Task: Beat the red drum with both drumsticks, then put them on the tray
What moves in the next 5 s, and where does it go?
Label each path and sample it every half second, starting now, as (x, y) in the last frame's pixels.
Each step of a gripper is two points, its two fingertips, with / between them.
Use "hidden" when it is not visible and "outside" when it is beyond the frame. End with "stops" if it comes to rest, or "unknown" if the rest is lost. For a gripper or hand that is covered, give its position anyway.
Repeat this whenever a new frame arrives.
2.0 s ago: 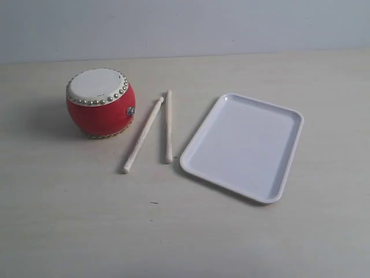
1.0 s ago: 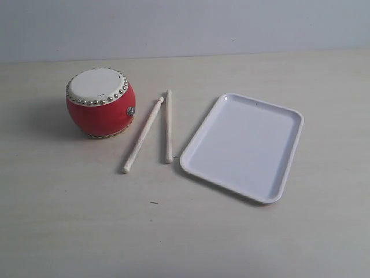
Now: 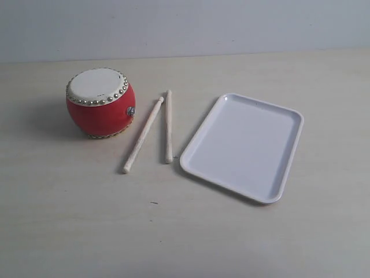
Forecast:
robot's left gripper: outside outside outside (120, 121)/(121, 121) (121, 138)/(136, 141) (119, 140)/(143, 146) (118, 153)/(141, 159) (117, 156)/(140, 161) (116, 160)/(139, 165) (116, 163)/(139, 168) (121, 165)/(134, 168)

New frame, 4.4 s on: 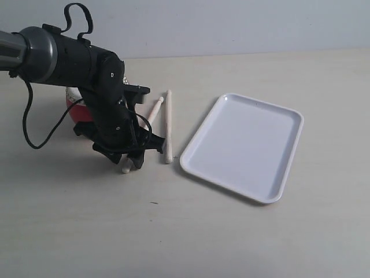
wooden drumstick: (143, 135) (143, 135) (143, 135) (142, 134) (146, 131) (148, 109) (131, 73) (90, 89) (26, 87) (28, 91) (30, 96)
robot's left gripper: (116, 162)/(139, 167) (119, 164)/(136, 168) (122, 165)/(132, 167) (122, 165)/(132, 167) (122, 156)/(131, 158) (129, 153)/(139, 156) (103, 113)/(114, 117) (57, 132)/(70, 136) outside/(5, 141) outside/(9, 153) outside/(10, 151)
robot's right gripper: outside outside outside outside outside outside outside outside outside outside (253, 98)/(253, 98)

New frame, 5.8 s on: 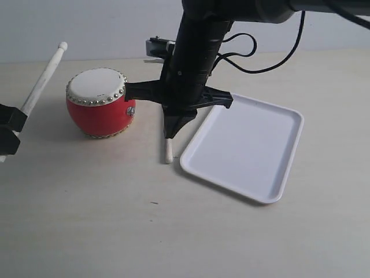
wooden drumstick: (32, 101) (33, 101) (33, 101) (33, 101) (33, 101) (33, 102) (34, 104) (39, 112) (47, 122) (48, 119) (51, 121)
wooden drumstick: (169, 127) (169, 127) (169, 127) (169, 127) (167, 124) (162, 112) (157, 100) (142, 93) (119, 100) (126, 106) (131, 104)
robot's left gripper: (5, 148)/(17, 149) (7, 148)/(20, 148) (7, 148)/(20, 148) (7, 148)/(20, 148) (7, 148)/(20, 148) (7, 148)/(19, 148) (7, 148)/(19, 149) (13, 153)/(25, 154) (22, 162)/(33, 163) (24, 161)/(36, 161) (20, 159)/(32, 160)
robot's right gripper: (167, 136)/(168, 136) (164, 135)/(165, 135) (158, 146)/(171, 145) (163, 152)/(177, 151) (160, 148)/(174, 147) (164, 151)/(178, 151) (168, 148)/(177, 148) (164, 112)/(173, 110) (129, 135)/(139, 133) (144, 136)/(154, 132) (148, 123)/(158, 119)

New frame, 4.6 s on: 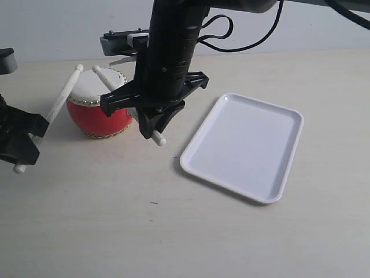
wooden drumstick: (49, 119) (51, 122) (54, 125) (50, 115) (46, 105) (43, 100) (47, 115) (58, 130) (50, 115) (49, 113) (62, 111)
wooden drumstick: (128, 105) (131, 103) (134, 101) (131, 109) (128, 117) (125, 127) (125, 127) (115, 81) (114, 116) (106, 95) (105, 94)
robot's left gripper: (25, 161)/(36, 161) (20, 159)/(31, 160) (28, 162)/(39, 162) (26, 160)/(37, 161) (36, 182)/(47, 182) (28, 175)/(39, 176) (22, 158)/(33, 160) (43, 197)/(53, 198) (31, 166)/(42, 167) (38, 181)/(48, 182) (55, 170)/(65, 170)
robot's right gripper: (144, 136)/(154, 132) (149, 122)/(159, 118) (144, 141)/(154, 138) (135, 165)/(145, 163) (134, 122)/(145, 119) (124, 147)/(135, 145) (136, 191)/(145, 188) (121, 115)/(132, 113) (125, 190)/(134, 188) (99, 124)/(111, 122) (110, 145)/(121, 142)

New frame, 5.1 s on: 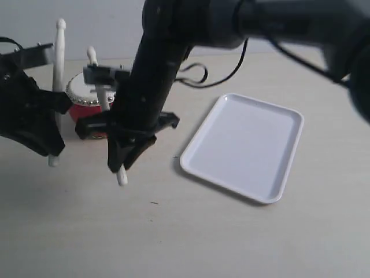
wooden drumstick: (57, 93) (26, 69) (55, 74) (76, 78) (77, 80) (77, 81) (77, 94) (76, 108) (76, 107) (79, 104) (102, 96)
wooden drumstick: (107, 116) (90, 109) (160, 74) (223, 57) (243, 84) (279, 108) (277, 127) (276, 145) (277, 144) (268, 151) (268, 152)
robot's left gripper: (50, 155)/(61, 155) (26, 132)/(37, 132) (52, 141)/(63, 142) (74, 146)/(85, 148) (73, 148)/(83, 150) (72, 149)/(82, 152) (76, 151)/(86, 152) (70, 180)/(80, 182) (70, 179)/(81, 181) (73, 177)/(83, 179) (101, 175)/(110, 178)
robot's right gripper: (111, 172)/(121, 170) (84, 160)/(95, 160) (158, 63)/(168, 61) (222, 110)/(232, 109) (244, 142)/(254, 141) (261, 147)/(271, 152) (257, 168)/(266, 173) (257, 179)/(266, 184) (259, 178)/(269, 183) (249, 151)/(269, 162) (196, 98)/(207, 112)

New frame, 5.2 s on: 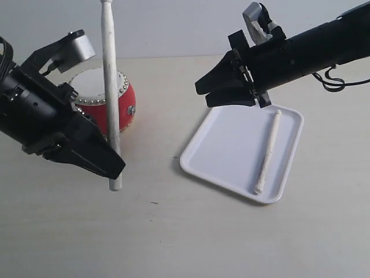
wooden drumstick: (111, 93) (76, 82) (78, 107) (92, 111) (103, 116) (103, 117) (139, 103) (201, 91) (223, 109) (233, 111) (242, 112)
robot's left gripper: (115, 173)/(122, 175) (97, 161)/(104, 160) (107, 184)/(112, 181) (124, 183)/(128, 182) (138, 203)/(142, 202) (139, 202)/(143, 202) (128, 213)/(141, 213) (122, 225)/(122, 225) (82, 193)/(82, 193) (58, 177)/(58, 177) (57, 154)/(57, 154)
robot's right gripper: (194, 89)/(205, 103) (166, 115)/(179, 124) (123, 88)/(145, 107) (83, 138)/(109, 142) (73, 138)/(95, 142) (84, 140)/(91, 141) (119, 118)/(127, 123) (188, 88)/(195, 95) (213, 128)/(219, 135) (228, 147)/(235, 153) (233, 120)/(240, 125)

